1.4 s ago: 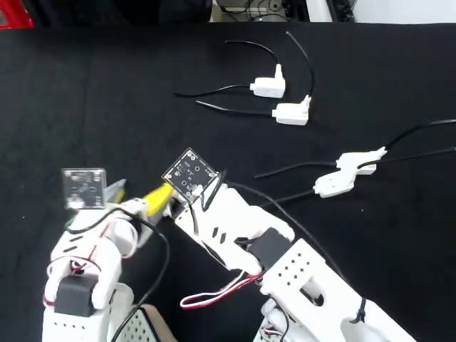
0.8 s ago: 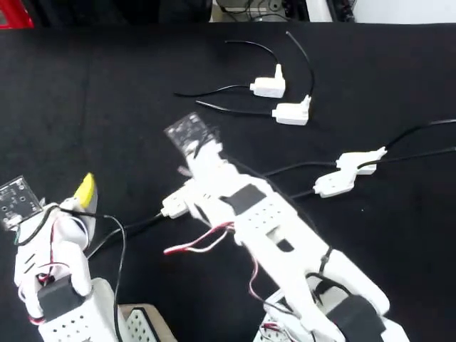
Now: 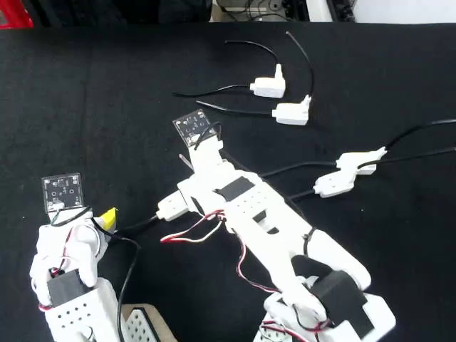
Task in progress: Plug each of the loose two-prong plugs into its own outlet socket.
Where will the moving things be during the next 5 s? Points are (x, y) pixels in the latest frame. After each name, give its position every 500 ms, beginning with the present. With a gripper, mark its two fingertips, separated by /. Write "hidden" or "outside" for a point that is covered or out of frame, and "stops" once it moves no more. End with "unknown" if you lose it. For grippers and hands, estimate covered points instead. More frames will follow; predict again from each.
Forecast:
white outlet socket with black cord: (174, 205) (174, 206) (174, 207) (174, 208) (173, 209) (166, 219) (165, 222) (165, 224) (166, 226) (167, 229) (169, 231)
white two-prong plug with black cord: (204, 180) (200, 181) (196, 181) (193, 180) (190, 178) (175, 195) (172, 199) (173, 192) (174, 185) (175, 177) (179, 192)
left gripper: (80, 217)/(116, 208) (80, 217)/(116, 208) (80, 217)/(116, 208) (80, 217)/(116, 208) (80, 217)/(116, 208) (80, 217)/(116, 208) (80, 217)/(116, 208) (91, 217)/(128, 212) (105, 217)/(142, 216) (120, 217)/(157, 221) (122, 194)/(166, 196)
right gripper: (198, 184)/(207, 177) (194, 184)/(203, 177) (190, 184)/(199, 177) (187, 183)/(196, 177) (185, 182)/(194, 176) (171, 198)/(180, 191) (168, 202)/(177, 194) (166, 195)/(175, 187) (164, 186)/(174, 178) (162, 177)/(172, 169) (166, 192)/(176, 184)

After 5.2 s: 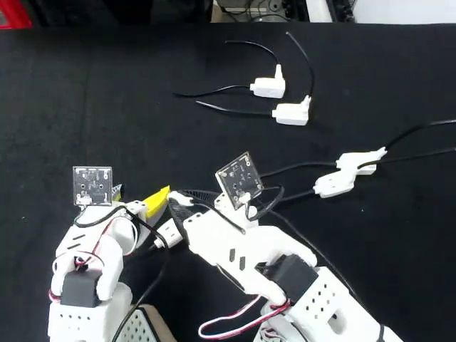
white two-prong plug with black cord: (181, 199) (183, 196) (183, 194) (179, 197) (175, 200) (176, 203) (188, 217) (193, 217) (194, 217) (199, 209) (196, 209)
left gripper: (123, 185)/(170, 187) (117, 188)/(166, 189) (115, 191)/(163, 192) (121, 191)/(167, 196) (126, 192)/(169, 199) (120, 199)/(162, 203) (94, 215)/(133, 213) (89, 219)/(127, 215) stops
right gripper: (168, 198)/(178, 190) (170, 195)/(180, 187) (170, 194)/(180, 185) (167, 197)/(176, 188) (163, 200)/(173, 190) (164, 204)/(174, 194) (182, 219)/(190, 211) (188, 220)/(195, 212) (188, 219)/(196, 212) (194, 212)/(202, 204) (190, 212)/(199, 204)

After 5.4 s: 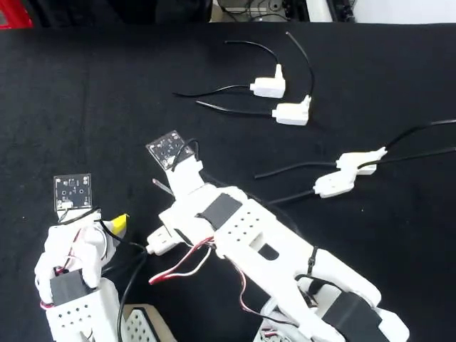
white outlet socket with black cord: (165, 237) (165, 237) (165, 237) (165, 237) (166, 240) (168, 245) (168, 247) (168, 247) (168, 247) (179, 218) (190, 190)
white two-prong plug with black cord: (187, 210) (187, 212) (182, 221) (182, 213) (182, 214) (182, 220) (183, 224) (184, 227) (185, 229) (194, 203) (203, 177)
right gripper: (182, 213)/(190, 206) (182, 214)/(191, 207) (176, 224)/(185, 217) (176, 216)/(185, 209) (176, 217)/(185, 209) (177, 223)/(186, 215) (178, 227)/(187, 220) (179, 230)/(188, 223) (180, 232)/(189, 225) (189, 206)/(198, 199) (198, 180)/(207, 174)

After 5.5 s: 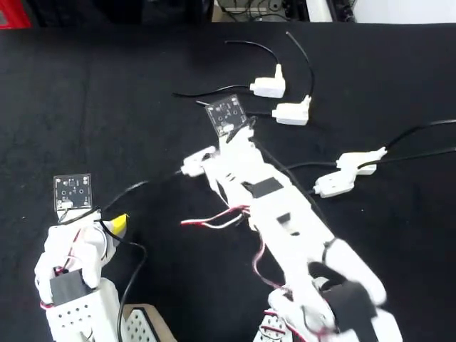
white outlet socket with black cord: (200, 161) (200, 150) (199, 141) stops
white two-prong plug with black cord: (212, 151) (210, 139) (207, 129) stops
left gripper: (90, 219)/(128, 214) (90, 219)/(128, 214) (90, 219)/(127, 215) (92, 218)/(127, 215) (94, 218)/(126, 216) (95, 217)/(120, 216) (98, 218)/(111, 218) (103, 219)/(108, 219) stops
right gripper: (207, 154)/(217, 148) (205, 142)/(216, 136) (207, 136)/(217, 130) (217, 156)/(227, 151) (228, 175)/(237, 171) (235, 199)/(242, 196) (238, 220)/(244, 217) (240, 228)/(245, 225) stops

